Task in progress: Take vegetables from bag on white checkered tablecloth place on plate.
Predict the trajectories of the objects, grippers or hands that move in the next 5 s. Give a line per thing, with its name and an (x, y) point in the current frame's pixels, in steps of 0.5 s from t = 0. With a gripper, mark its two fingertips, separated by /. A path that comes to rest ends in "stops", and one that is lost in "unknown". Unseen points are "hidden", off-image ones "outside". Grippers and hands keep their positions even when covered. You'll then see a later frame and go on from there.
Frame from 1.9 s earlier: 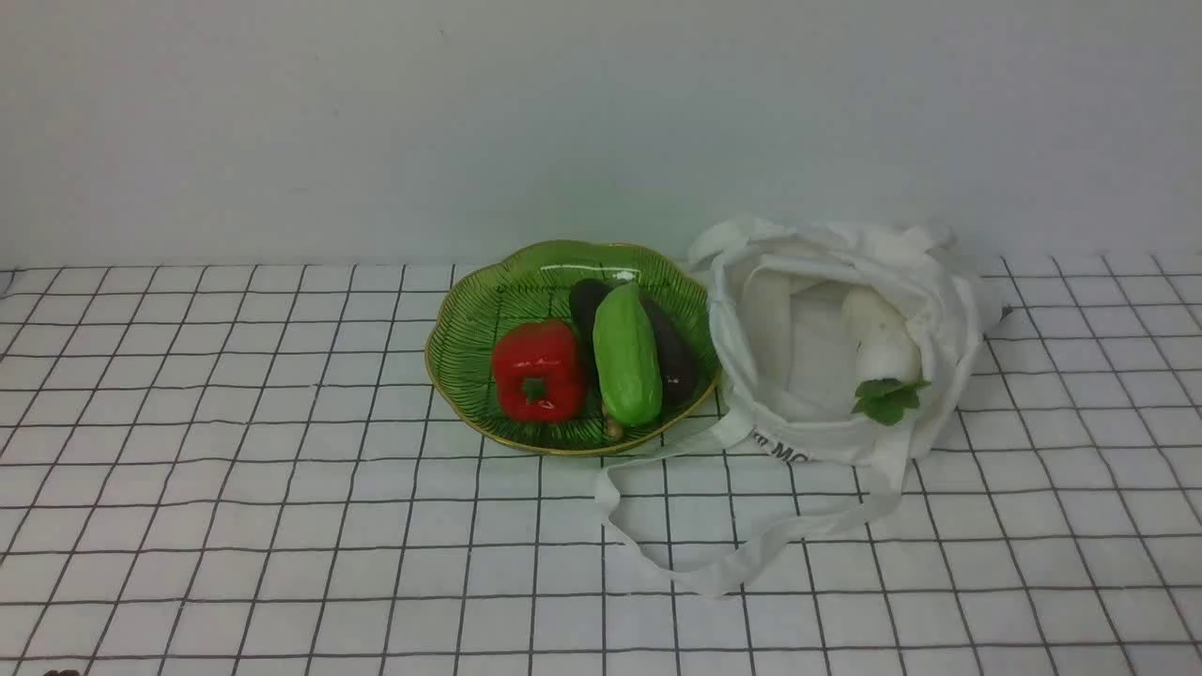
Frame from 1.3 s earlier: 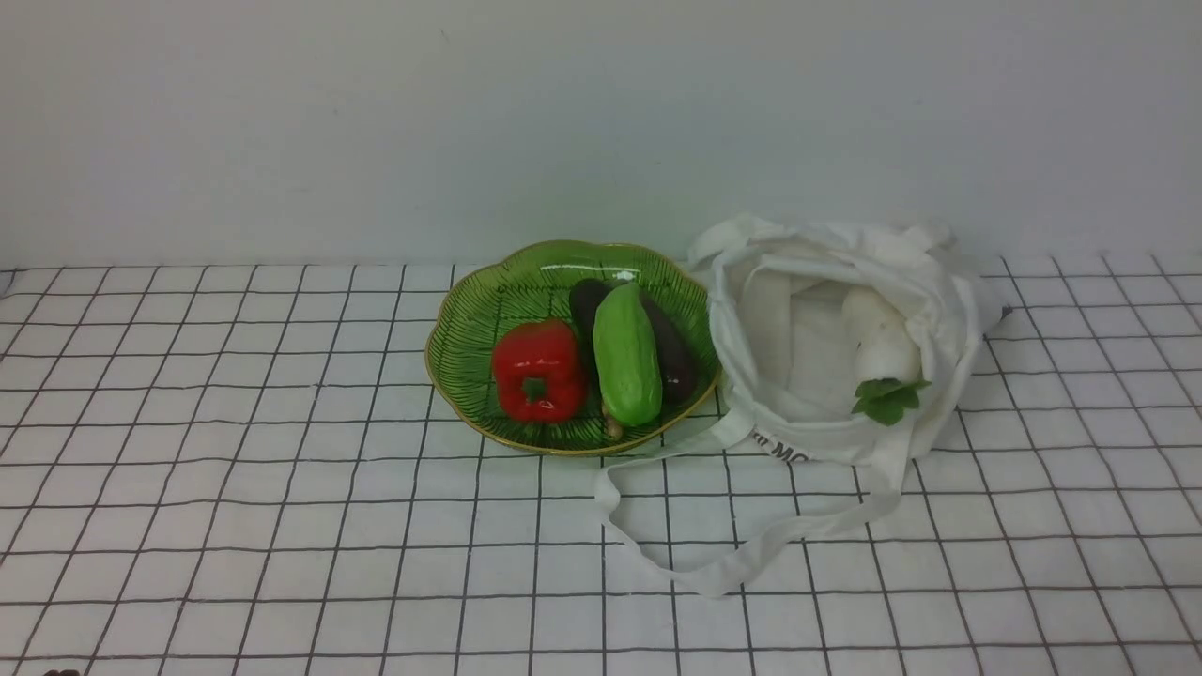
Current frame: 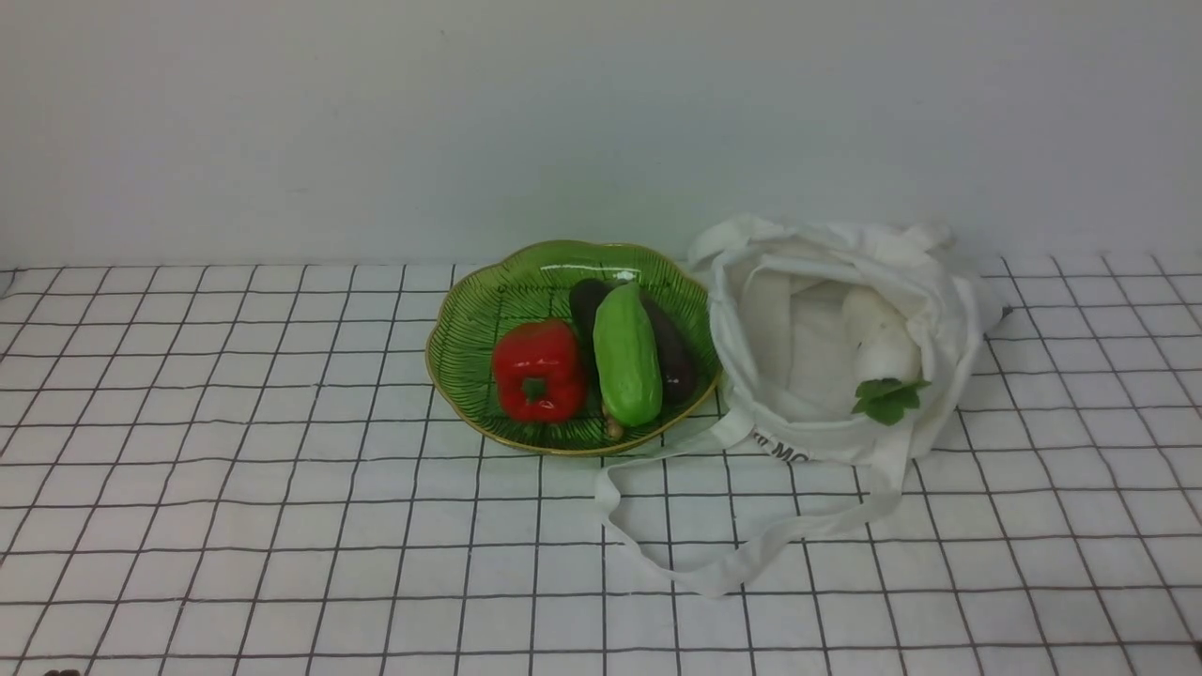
white radish with green leaves: (881, 351) (881, 351) (881, 351) (881, 351) (881, 351) (881, 351) (890, 355) (890, 346) (885, 353) (870, 369) (749, 313)
white cloth tote bag: (839, 349) (839, 349) (839, 349) (839, 349) (839, 349) (839, 349) (845, 349) (848, 345) (861, 351) (876, 360) (879, 361)
robot's right gripper: outside outside (1199, 449)/(1199, 449) (911, 351)/(931, 350) (807, 341)/(858, 328) (828, 360)/(890, 343) (844, 382)/(929, 374) (855, 376)/(913, 374) (872, 351)/(935, 363) (816, 410)/(876, 423) (739, 353)/(797, 359)

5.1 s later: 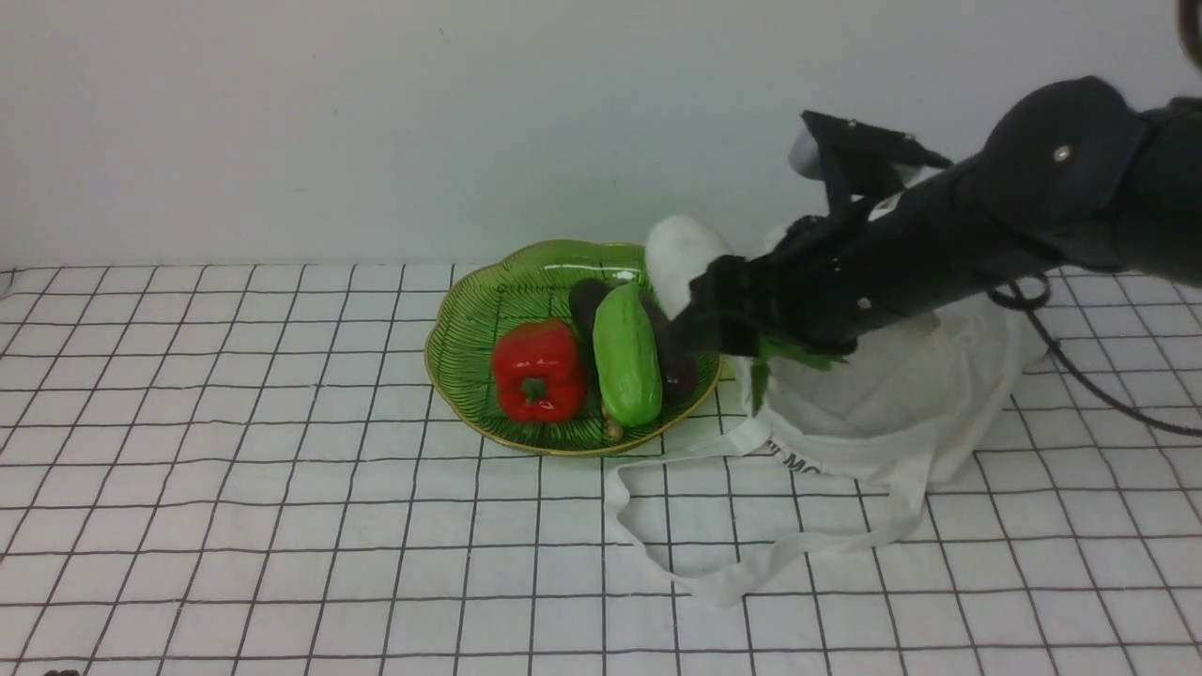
white radish with green leaves: (719, 299) (582, 293) (562, 313) (554, 321) stops
robot's right gripper: (691, 339)/(747, 341) (561, 325)/(618, 314) (563, 321)/(637, 309) (810, 103)/(834, 97) outside outside outside outside outside outside outside

